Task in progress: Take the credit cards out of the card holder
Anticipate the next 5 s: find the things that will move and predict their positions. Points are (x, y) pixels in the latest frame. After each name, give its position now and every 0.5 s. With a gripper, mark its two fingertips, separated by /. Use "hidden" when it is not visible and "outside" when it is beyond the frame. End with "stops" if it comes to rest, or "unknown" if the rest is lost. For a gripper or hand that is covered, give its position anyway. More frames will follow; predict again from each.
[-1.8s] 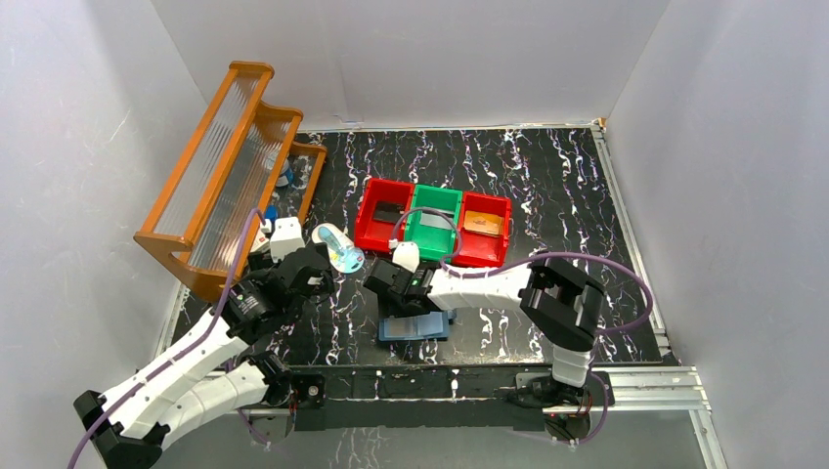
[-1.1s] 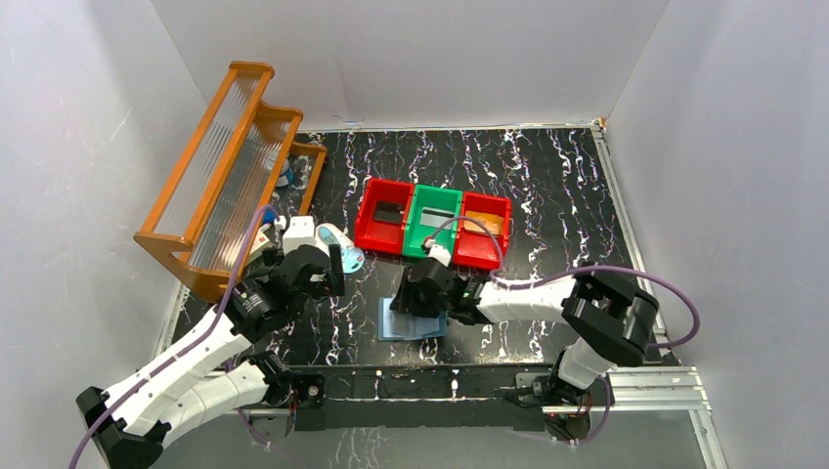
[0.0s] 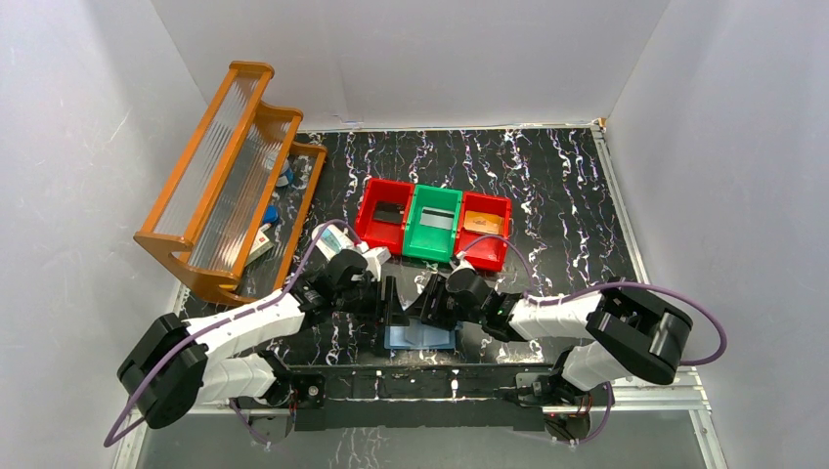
robot's left gripper: (393, 321)/(408, 322) (405, 330)/(407, 330) (404, 330)/(407, 330) (398, 331)/(406, 332) (400, 334)/(402, 335) (404, 333)/(405, 333) (404, 334)/(405, 334) (403, 325)/(408, 325) (405, 322)/(412, 323) (405, 327)/(412, 328) (405, 329)/(412, 330)
robot's right gripper: (405, 312)/(418, 318) (405, 311)/(418, 318) (405, 312)/(419, 320) (413, 318)/(420, 321) (424, 321)/(432, 326) (438, 315)/(450, 322) (462, 307)/(476, 314) (431, 309)/(441, 314) (430, 322)/(438, 326) stops

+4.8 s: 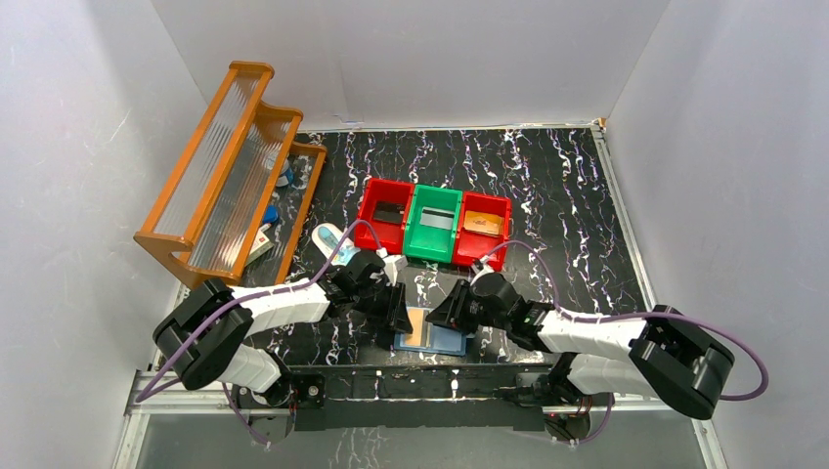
orange card with dark stripe: (417, 328) (418, 328) (418, 328) (421, 328) (421, 328) (421, 328) (423, 328) (423, 328) (422, 328) (431, 329) (435, 327)
robot's right gripper: (427, 317)/(433, 321) (425, 325)/(429, 327) (428, 325)/(428, 325) (434, 328)/(435, 329) (433, 330)/(436, 332) (430, 331)/(430, 331) (435, 330)/(437, 331) (433, 332)/(436, 334) (432, 333)/(432, 333) (444, 335)/(444, 335) (449, 334)/(449, 334)

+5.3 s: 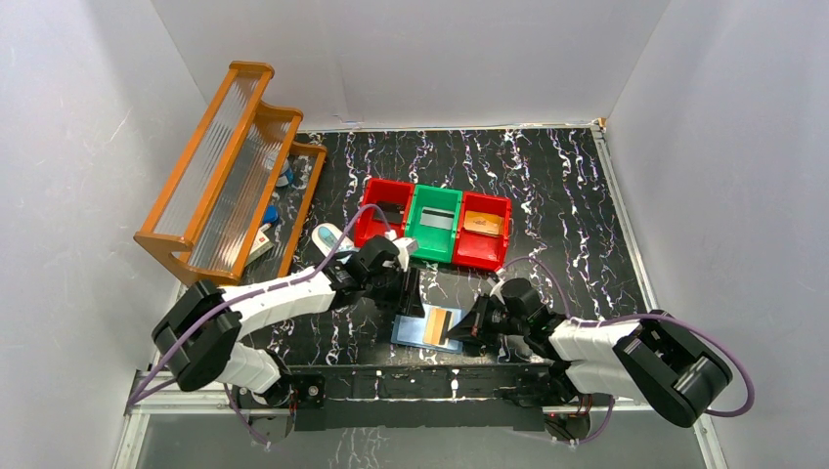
orange card with dark stripe: (438, 326) (437, 326) (442, 315) (452, 295) (470, 261) hidden hidden hidden hidden hidden hidden
robot's left gripper: (410, 312)/(423, 315) (418, 327)/(423, 328) (420, 328)/(424, 328) (394, 324)/(402, 325) (351, 293)/(387, 301) (325, 276)/(364, 282) (318, 271)/(358, 276) stops
robot's right gripper: (448, 334)/(448, 334) (446, 331)/(447, 331) (440, 325)/(440, 325) (457, 299)/(457, 299) (475, 264)/(475, 264) (485, 233)/(485, 233) (489, 226)/(489, 226) (484, 219)/(484, 219) (485, 214)/(485, 214) (485, 221)/(486, 218) (479, 217)/(487, 204)

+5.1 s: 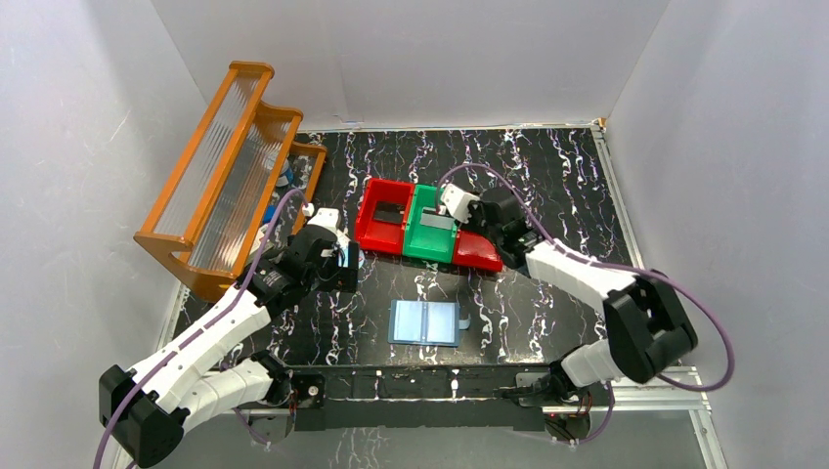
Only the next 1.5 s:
robot's left gripper: (314, 270)/(354, 275) (308, 267)/(349, 270) (286, 239)/(331, 240) (264, 227)/(308, 214)
robot's right gripper: (480, 216)/(487, 205) (470, 202)/(499, 190) (481, 214)/(515, 210) (500, 204)/(539, 206)

